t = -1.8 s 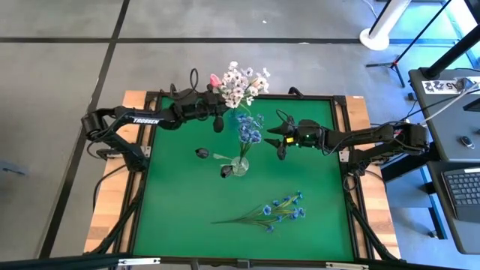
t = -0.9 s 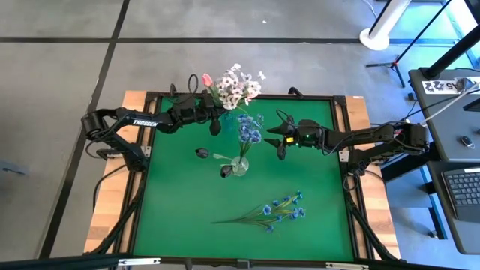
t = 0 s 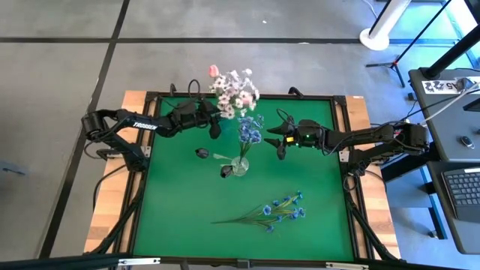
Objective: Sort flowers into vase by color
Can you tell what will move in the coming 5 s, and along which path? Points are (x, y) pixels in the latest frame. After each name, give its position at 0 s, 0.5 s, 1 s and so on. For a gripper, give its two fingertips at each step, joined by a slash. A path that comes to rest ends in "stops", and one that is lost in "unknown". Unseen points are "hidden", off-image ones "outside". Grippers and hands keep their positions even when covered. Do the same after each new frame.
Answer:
long black tulip: (215, 156) (215, 156) (215, 156) (215, 156) (215, 156) (215, 156) (215, 157) (215, 158) (214, 162) (210, 178) (211, 176)
robot's left gripper: (228, 109)/(229, 113) (227, 111)/(230, 116) (226, 113)/(229, 119) (218, 113)/(221, 119) (207, 116)/(211, 122) (204, 149)/(206, 156) (202, 174)/(202, 182) (207, 179)/(207, 195) (212, 189)/(211, 206) (205, 213)/(205, 216) (199, 212)/(199, 212)

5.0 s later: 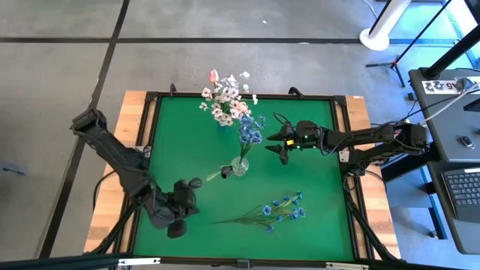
branching blue flower sprig: (269, 214) (269, 214) (269, 214) (269, 214) (269, 214) (269, 214) (262, 214) (245, 217) (209, 210) (216, 227) (210, 226)
robot's left gripper: (199, 212)/(199, 212) (192, 207)/(192, 207) (208, 225)/(208, 225) (236, 230)/(236, 237) (240, 216)/(241, 229) (237, 215)/(238, 222) (233, 224)/(233, 225) (211, 230)/(211, 230) (195, 210)/(195, 210) (206, 226)/(206, 226) (225, 240)/(225, 240)

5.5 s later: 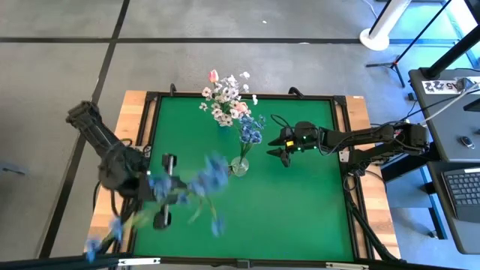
branching blue flower sprig: (174, 200) (176, 148) (200, 131) (217, 132) (233, 136) (246, 137) (255, 139) (254, 138) (245, 132) (240, 129) (241, 129)
long black tulip: (210, 177) (210, 177) (210, 177) (211, 179) (215, 181) (216, 183) (218, 186) (230, 194) (227, 193) (221, 189) (224, 191)
short black tulip: (229, 170) (229, 170) (229, 170) (229, 170) (229, 170) (229, 170) (230, 170) (236, 187) (232, 189) (228, 184) (232, 186)
dense blue flower bunch: (248, 135) (248, 135) (248, 135) (248, 135) (248, 135) (248, 135) (248, 133) (249, 134) (242, 130) stops
robot's left gripper: (198, 192)/(198, 192) (196, 152)/(196, 152) (214, 148)/(214, 148) (224, 150)/(224, 150) (243, 154)/(243, 154) (245, 158)/(245, 158) (245, 159)/(245, 162) (245, 160)/(244, 166) (240, 158)/(240, 167) stops

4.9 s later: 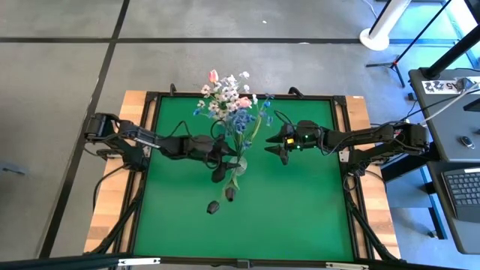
long black tulip: (223, 190) (225, 197) (226, 199) (227, 198) (225, 195) stops
short black tulip: (233, 184) (232, 194) (233, 195) (236, 190) (234, 187) (231, 184) stops
robot's left gripper: (240, 157)/(240, 166) (240, 158)/(240, 170) (239, 159)/(239, 171) (237, 158)/(238, 170) (238, 155)/(240, 168) (233, 153)/(234, 165) (221, 149)/(223, 161) (205, 147)/(208, 157) (201, 147)/(203, 153) (188, 141)/(188, 145) (191, 150)/(191, 150)
robot's right gripper: (264, 148)/(266, 141) (264, 148)/(266, 141) (264, 148)/(266, 141) (264, 149)/(266, 141) (264, 149)/(266, 141) (264, 149)/(266, 142) (264, 149)/(266, 142) (267, 149)/(268, 141) (291, 137)/(293, 128) (320, 130)/(322, 121) (304, 141)/(305, 134)

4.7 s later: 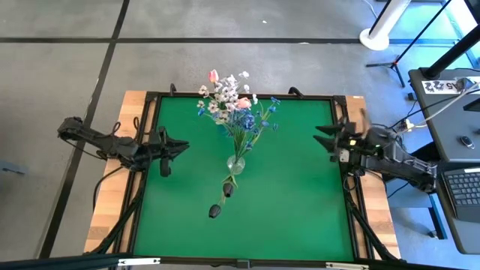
robot's left gripper: (189, 143)/(189, 146) (191, 153)/(191, 153) (192, 153)/(192, 153) (191, 152)/(191, 153) (190, 148)/(190, 149) (190, 153)/(190, 153) (184, 152)/(184, 152) (185, 160)/(185, 160) (185, 165)/(185, 165) (188, 153)/(188, 153) (189, 141)/(189, 141)
robot's right gripper: (315, 136)/(317, 127) (302, 143)/(303, 136) (301, 144)/(303, 136) (310, 134)/(311, 133) (312, 132)/(313, 130) (314, 136)/(315, 133) (315, 137)/(315, 134) (303, 142)/(303, 140) stops

